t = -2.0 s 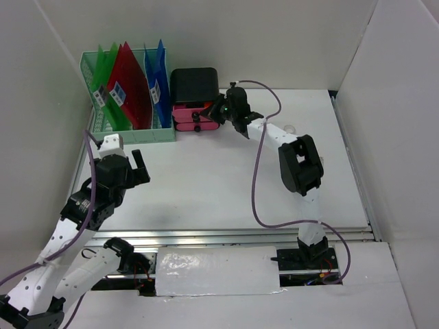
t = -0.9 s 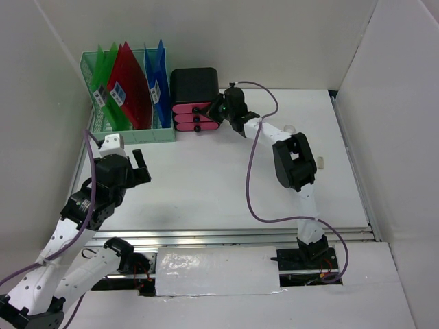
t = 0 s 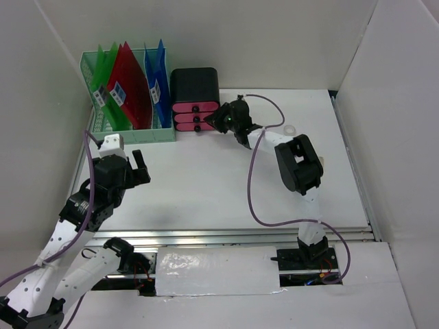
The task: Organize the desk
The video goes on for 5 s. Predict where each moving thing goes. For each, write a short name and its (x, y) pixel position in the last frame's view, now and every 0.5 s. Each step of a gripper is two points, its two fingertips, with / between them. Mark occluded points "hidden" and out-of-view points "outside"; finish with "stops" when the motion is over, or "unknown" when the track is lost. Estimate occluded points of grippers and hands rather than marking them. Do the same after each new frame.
robot's right gripper: (204, 119)/(207, 122) (196, 115)/(203, 122) (196, 117)/(201, 123) (195, 116)/(198, 120) (197, 124)/(200, 128) (195, 127)/(202, 138) (218, 137)/(230, 151) (254, 108)/(272, 117) (276, 123)/(295, 131) (283, 128)/(302, 133) (279, 120)/(293, 123)

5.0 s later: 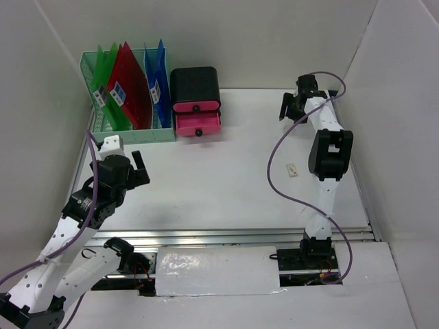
clear tape roll: (289, 130) (289, 130) (289, 131) (273, 130) (213, 113) (200, 118) (200, 116) (200, 118) (200, 121) stops
robot's right gripper: (280, 120)/(294, 123) (276, 125)/(285, 127) (278, 132)/(285, 134) (274, 135)/(274, 135) (203, 112)/(203, 112) (195, 115)/(195, 115) (194, 114)/(195, 114) (194, 116)/(197, 117) (194, 120)/(200, 121) (196, 116)/(203, 118) (215, 148)/(215, 148)

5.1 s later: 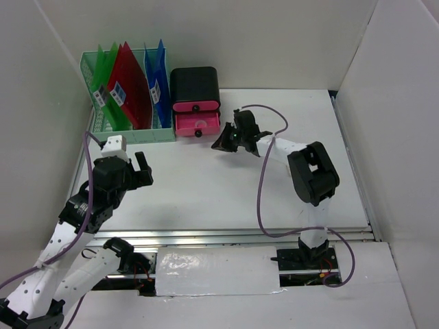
middle pink drawer: (198, 124) (198, 124) (196, 121) (196, 119) (196, 117) (196, 117) stops
robot's right gripper: (213, 146)/(213, 146) (204, 133)/(204, 133) (204, 123)/(204, 123) (203, 120)/(203, 120) (204, 118)/(204, 118) (204, 118)/(204, 118) (205, 131)/(209, 137) (200, 125)/(204, 133) (197, 123)/(202, 131) (196, 124)/(198, 131) (196, 125)/(198, 130)

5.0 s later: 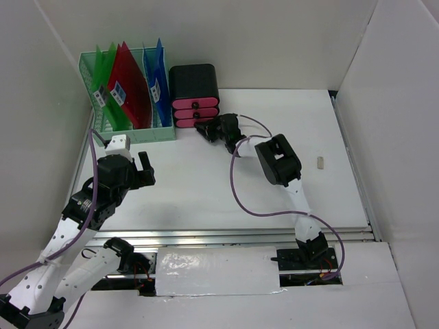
small beige eraser: (320, 162) (320, 162) (320, 162) hidden (320, 162) (320, 162) (320, 162) (320, 162) (319, 162) (312, 157) (217, 134)
robot's right gripper: (196, 125)/(198, 130) (199, 136)/(201, 141) (199, 137)/(204, 150) (238, 121)/(254, 132) (313, 148)/(329, 162) (315, 154)/(330, 165) (312, 157)/(323, 165) (315, 157)/(328, 164) (316, 162)/(321, 165) (307, 154)/(311, 155) (214, 131)/(216, 134)

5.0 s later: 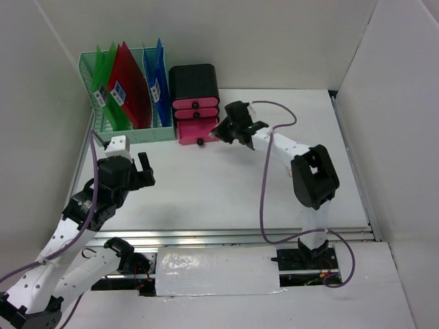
small beige eraser: (214, 134) (198, 126) (197, 125) (193, 128) stops
small white staple box: (292, 170) hidden hidden (292, 170) (292, 170) (290, 168) (273, 160) (234, 145) (200, 132) (200, 127) (199, 128)
robot's right gripper: (214, 131)/(216, 134) (199, 122)/(201, 125) (194, 118)/(202, 131) (239, 111)/(255, 121) (286, 166)/(306, 171) (284, 172)/(297, 175) (281, 168)/(293, 171) (268, 163)/(274, 164) (197, 128)/(202, 132) (195, 122)/(201, 130) (204, 131)/(212, 138)

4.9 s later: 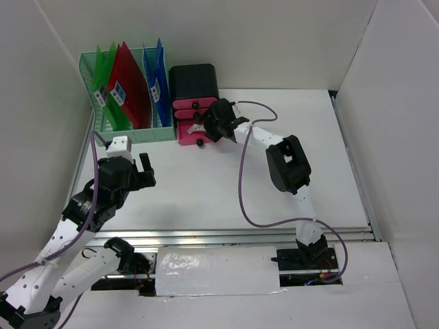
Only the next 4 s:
robot's left gripper: (127, 172)/(152, 170) (126, 172)/(152, 169) (126, 172)/(152, 169) (126, 172)/(152, 169) (127, 172)/(152, 170) (127, 172)/(153, 170) (127, 172)/(152, 169) (104, 165)/(130, 154) (67, 178)/(96, 167)
robot's right gripper: (195, 122)/(206, 135) (214, 142)/(214, 142) (209, 148)/(209, 148) (202, 137)/(202, 137) (203, 130)/(203, 130) (202, 125)/(202, 125) (208, 133)/(210, 139) (248, 122)/(267, 133) (341, 168)/(364, 173)

